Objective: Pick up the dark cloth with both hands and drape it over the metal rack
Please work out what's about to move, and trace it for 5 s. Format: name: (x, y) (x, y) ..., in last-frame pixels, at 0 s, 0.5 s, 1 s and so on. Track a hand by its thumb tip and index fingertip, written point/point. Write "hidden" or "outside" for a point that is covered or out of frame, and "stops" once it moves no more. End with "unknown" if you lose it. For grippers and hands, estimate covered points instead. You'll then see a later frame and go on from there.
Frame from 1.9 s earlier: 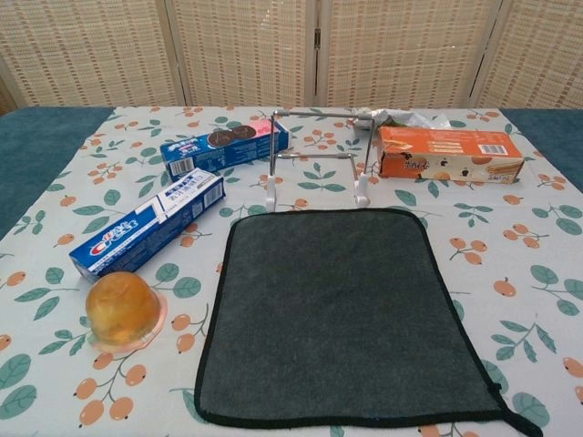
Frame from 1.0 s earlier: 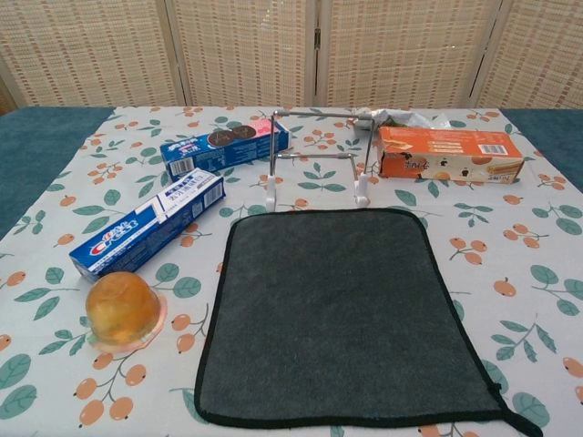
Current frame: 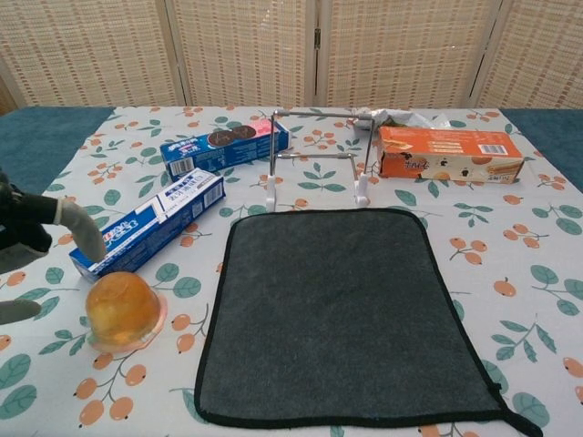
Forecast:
dark gray and blue cloth: (337, 319) (337, 319) (337, 319) (337, 319) (338, 318) (341, 317) (339, 317) (339, 317) (338, 317) (332, 310) (328, 302)
left robot hand: (38, 309)/(98, 258) (135, 371)/(191, 332) (183, 401)/(235, 369) (193, 417)/(242, 382) (208, 412)/(251, 379) (230, 396)/(250, 378) (225, 393)/(239, 381) (225, 394)/(238, 381) (225, 394)/(238, 381) (221, 391)/(233, 380) (212, 378)/(225, 365)
right robot hand: outside (581, 351)/(569, 285) (581, 373)/(549, 309) (581, 375)/(547, 310) (581, 374)/(547, 309) (581, 371)/(547, 305) (568, 395)/(505, 329) (515, 413)/(453, 351) (484, 412)/(424, 354) (445, 389)/(414, 354) (437, 369)/(432, 355)

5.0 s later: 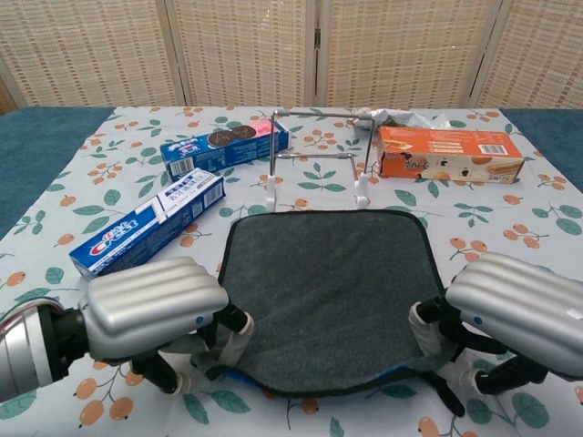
dark gray and blue cloth: (328, 302) (336, 259) (343, 191) (345, 145) (342, 123) (333, 111) (315, 106) (312, 107) (311, 119) (318, 158) (320, 158)
left robot hand: (212, 378)/(225, 365) (235, 281)/(248, 261) (269, 159)/(275, 135) (283, 78)/(284, 51) (271, 53)/(271, 27) (258, 35)/(258, 11) (239, 29)/(242, 6) (238, 31)/(239, 9) (233, 41)/(236, 12) (223, 69)/(234, 7) (193, 77)/(200, 11)
right robot hand: (437, 369)/(432, 355) (445, 269)/(441, 256) (435, 155)/(436, 139) (427, 75)/(432, 58) (417, 37)/(421, 20) (403, 29)/(407, 13) (384, 39)/(387, 22) (378, 42)/(380, 26) (374, 53)/(375, 24) (385, 79)/(380, 1) (417, 66)/(396, 7)

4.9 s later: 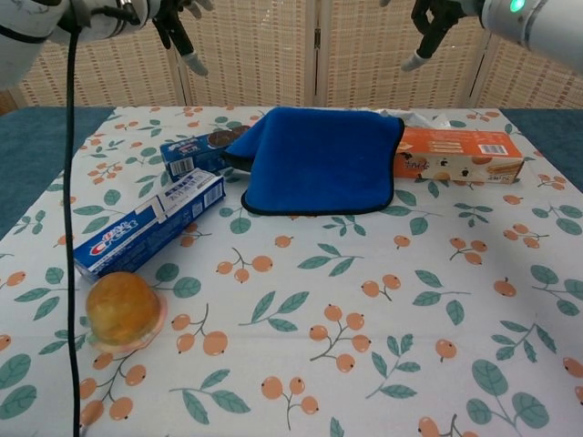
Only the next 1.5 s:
left robot hand: (205, 73)/(211, 8) (143, 92)/(157, 24) (32, 109)/(54, 29) outside
right robot hand: (404, 68)/(383, 4) (470, 56)/(451, 21) (581, 91)/(579, 42) outside

